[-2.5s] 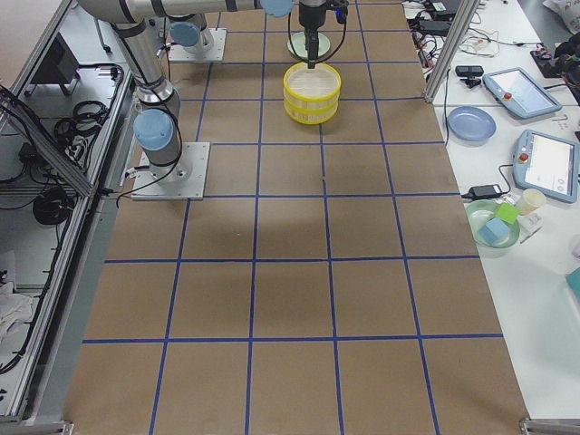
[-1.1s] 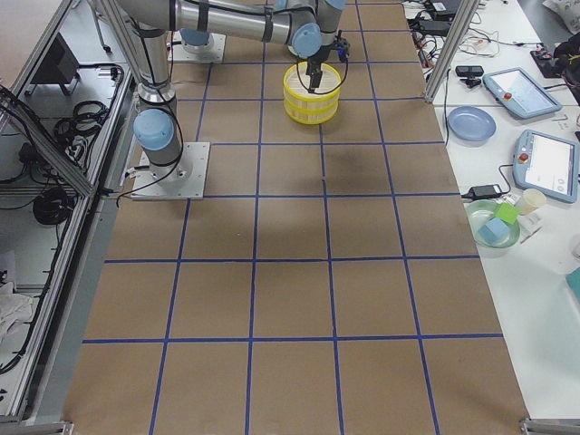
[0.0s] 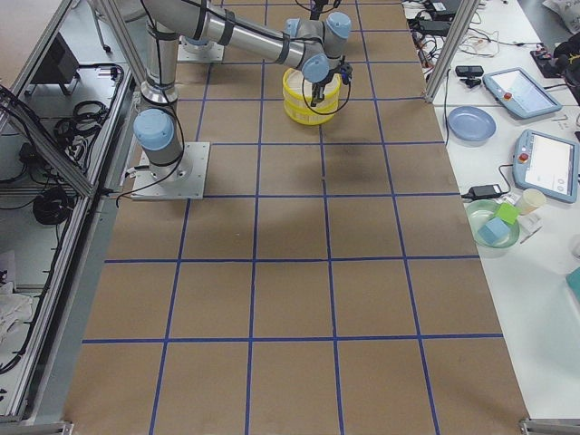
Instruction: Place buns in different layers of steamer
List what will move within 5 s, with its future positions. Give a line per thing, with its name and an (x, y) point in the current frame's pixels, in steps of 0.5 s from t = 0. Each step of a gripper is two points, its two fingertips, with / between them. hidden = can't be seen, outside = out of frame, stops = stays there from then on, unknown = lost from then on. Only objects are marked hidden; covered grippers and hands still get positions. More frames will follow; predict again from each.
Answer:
yellow steamer layer: (312, 87) (316, 86) (320, 84) (322, 89) (323, 101) (325, 113) (325, 122) (325, 122) (325, 121) (324, 117) (318, 103)
robot's left gripper: (315, 23)/(310, 31) (310, 28)/(305, 35) (307, 33)/(303, 38) (306, 37)/(306, 38) (310, 31)/(309, 31) (313, 20)/(313, 21) (312, 39)/(312, 39) (313, 64)/(313, 64) (309, 78)/(310, 80) (311, 67)/(314, 78) (326, 34)/(326, 45)
robot's right gripper: (313, 104)/(313, 106) (315, 102)/(315, 103) (317, 95)/(317, 96) (325, 113)/(325, 115) (328, 137)/(328, 139) (327, 139)/(327, 141) (327, 140)/(327, 142) (327, 140)/(327, 142) (327, 140)/(327, 142) (326, 135)/(327, 137) (323, 114)/(323, 116)

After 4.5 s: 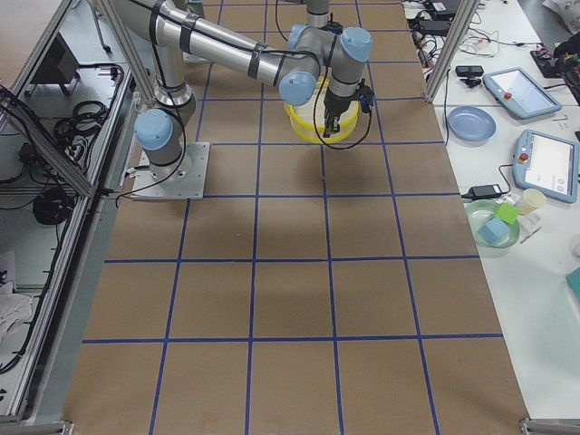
yellow steamer layer: (324, 117) (317, 102) (311, 87) stops
robot's left gripper: (312, 66)/(315, 76) (327, 33)/(326, 44) (321, 25)/(318, 34) (314, 31)/(313, 40) (309, 37)/(310, 46) (308, 40)/(309, 47) (313, 44)/(313, 45) (321, 34)/(321, 35) (317, 35)/(317, 36) (311, 47)/(312, 48) (306, 61)/(307, 62)
robot's right gripper: (326, 135)/(327, 136) (323, 113)/(323, 114) (313, 101)/(313, 102) (310, 101)/(311, 102) (313, 102)/(313, 103) (313, 101)/(313, 103) (312, 103)/(313, 104) (311, 102)/(312, 108) (314, 78)/(317, 93) (311, 49)/(313, 66) (313, 44)/(315, 61)

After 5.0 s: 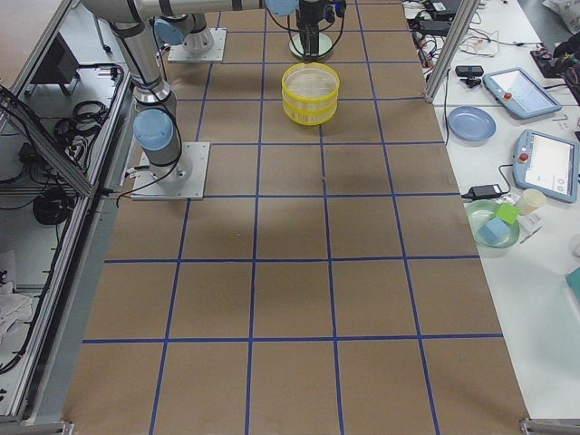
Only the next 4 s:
robot's left gripper: (306, 60)/(307, 61) (302, 69)/(304, 73) (300, 62)/(306, 74) (309, 40)/(311, 52) (316, 4)/(317, 16) outside stops

